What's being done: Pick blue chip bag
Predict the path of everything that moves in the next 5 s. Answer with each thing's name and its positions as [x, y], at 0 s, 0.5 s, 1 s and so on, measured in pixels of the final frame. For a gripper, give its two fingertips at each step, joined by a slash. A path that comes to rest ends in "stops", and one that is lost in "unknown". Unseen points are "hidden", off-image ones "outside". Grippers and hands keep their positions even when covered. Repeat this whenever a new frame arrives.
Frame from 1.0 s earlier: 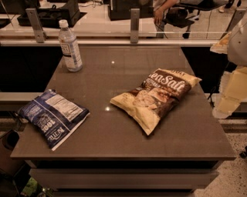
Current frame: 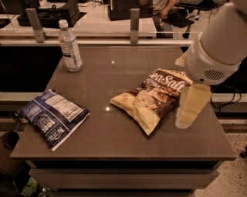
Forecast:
blue chip bag: [54, 117] [54, 117] [54, 117] [54, 117] [54, 117] [54, 117] [54, 117] [53, 117] [51, 117] [49, 116] [48, 116]
robot gripper with yellow fingers: [181, 127]/[176, 63] [151, 137]/[151, 73] [120, 142]/[123, 77] [110, 140]/[114, 76] [100, 138]/[105, 75] [86, 135]/[91, 76] [73, 136]/[80, 82] [64, 139]/[70, 93] [58, 138]/[62, 100] [56, 133]/[59, 106] [56, 129]/[57, 114]

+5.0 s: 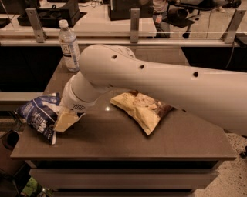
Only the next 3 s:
blue chip bag: [48, 116] [48, 116] [48, 116] [49, 111] [51, 106] [52, 96] [51, 79]
robot gripper with yellow fingers: [56, 129]/[57, 114] [56, 129]/[57, 114] [56, 129]/[57, 114] [57, 123]/[58, 109] [58, 117]/[60, 103] [60, 107]/[62, 93] [63, 91]/[65, 75]

